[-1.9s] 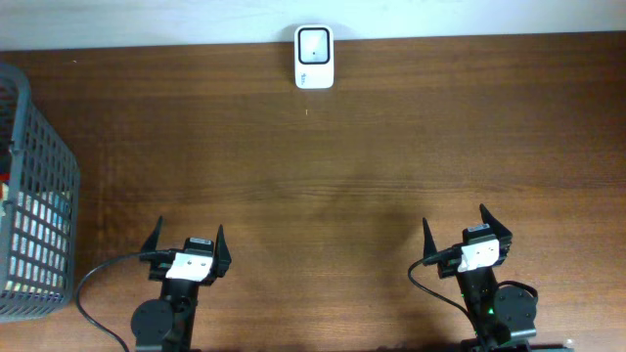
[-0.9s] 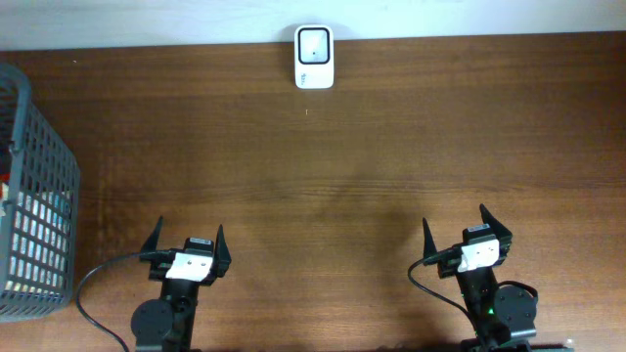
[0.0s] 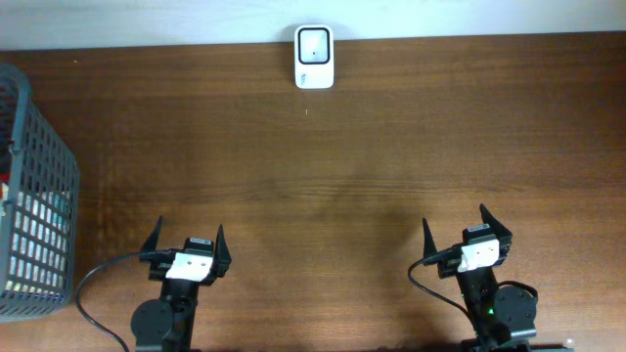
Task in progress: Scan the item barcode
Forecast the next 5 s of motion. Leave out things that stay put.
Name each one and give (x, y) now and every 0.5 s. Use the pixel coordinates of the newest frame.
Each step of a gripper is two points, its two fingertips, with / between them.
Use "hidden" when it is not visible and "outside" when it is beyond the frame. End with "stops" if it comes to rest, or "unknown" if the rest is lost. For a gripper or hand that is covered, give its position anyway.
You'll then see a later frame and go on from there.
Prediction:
robot's left gripper: (161, 219)/(216, 228) (161, 219)/(216, 228) (161, 219)/(216, 228) (161, 219)/(216, 228) (166, 217)/(220, 228) (161, 199)/(219, 213) (165, 146)/(223, 172) (125, 92)/(182, 99) outside outside/(11, 177) (7, 227)/(35, 209)

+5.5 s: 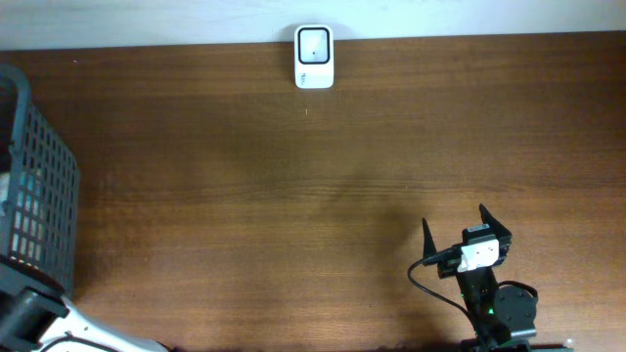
pale yellow and blue snack bag: hidden (48, 143) (256, 174) (354, 199) stops
robot's left gripper: outside (31, 77)/(31, 77) (279, 149)/(279, 149) (345, 179)/(352, 176) (247, 140)/(291, 135) outside/(1, 84) outside/(0, 197) outside/(24, 219) outside/(36, 215) (6, 226)/(18, 221) (12, 227)/(15, 225)

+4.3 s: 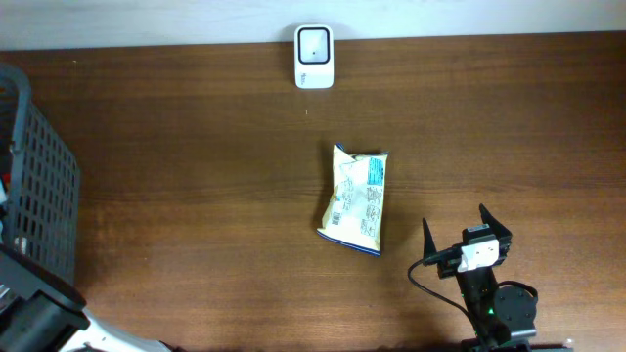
white tube with gold cap: hidden hidden hidden hidden (212, 149) (303, 193) stops
robot's left gripper: outside/(27, 219) (6, 231)/(28, 222) (7, 227)/(11, 226) outside (208, 136)/(212, 136) (300, 182)/(304, 182) (292, 180)/(316, 176) (64, 73)/(125, 58) outside outside outside/(5, 231)

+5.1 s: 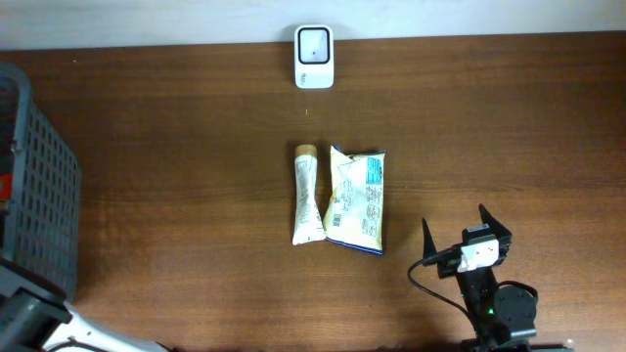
orange spaghetti packet: hidden hidden hidden hidden (46, 125) (235, 131) (283, 181) (281, 194) (278, 199) stops
robot's left gripper: outside/(6, 235) outside/(3, 247) outside outside outside/(9, 86) (246, 147)/(252, 146) (286, 183)/(292, 181) (265, 207)/(293, 201) (228, 128)/(275, 120) outside outside

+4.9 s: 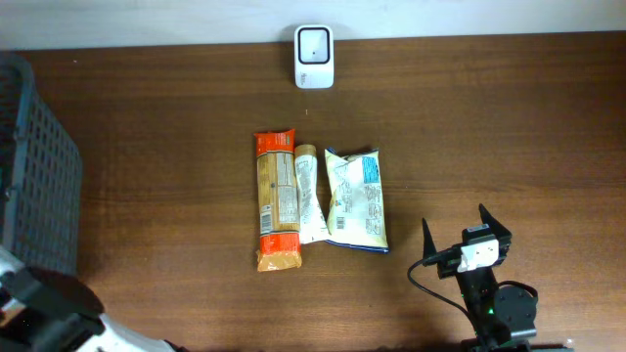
small teal tissue pack: hidden hidden hidden hidden hidden hidden hidden (26, 63) (157, 125) (242, 194) (243, 197)
robot's left gripper: outside outside outside/(4, 169) outside/(18, 184) outside outside outside (48, 72)/(48, 72) (207, 173)/(207, 173) (243, 198)/(243, 198) (245, 199)/(259, 197)

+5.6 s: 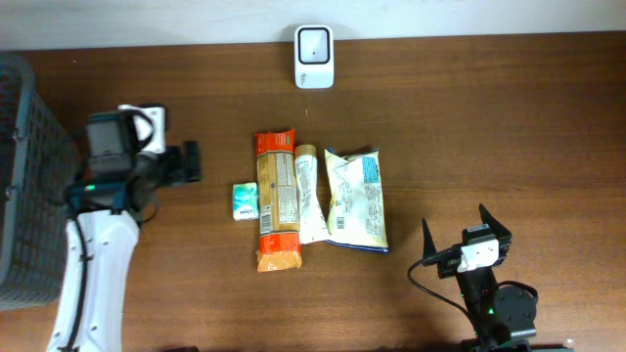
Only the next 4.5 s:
pale yellow and blue snack bag: (356, 200) (356, 200) (356, 200) (356, 200) (356, 200) (356, 200) (356, 200) (356, 200) (375, 207) (381, 206)
robot's left gripper: (138, 157)/(190, 152) (104, 162)/(155, 159) stops
robot's right gripper: (426, 219)/(478, 205) (426, 219)/(478, 205) (426, 219)/(478, 205) (419, 222)/(470, 204) (409, 209)/(457, 181) (366, 170)/(392, 163) (363, 175)/(396, 175) (313, 171)/(324, 169) (352, 157)/(364, 159) (429, 146)/(459, 153)

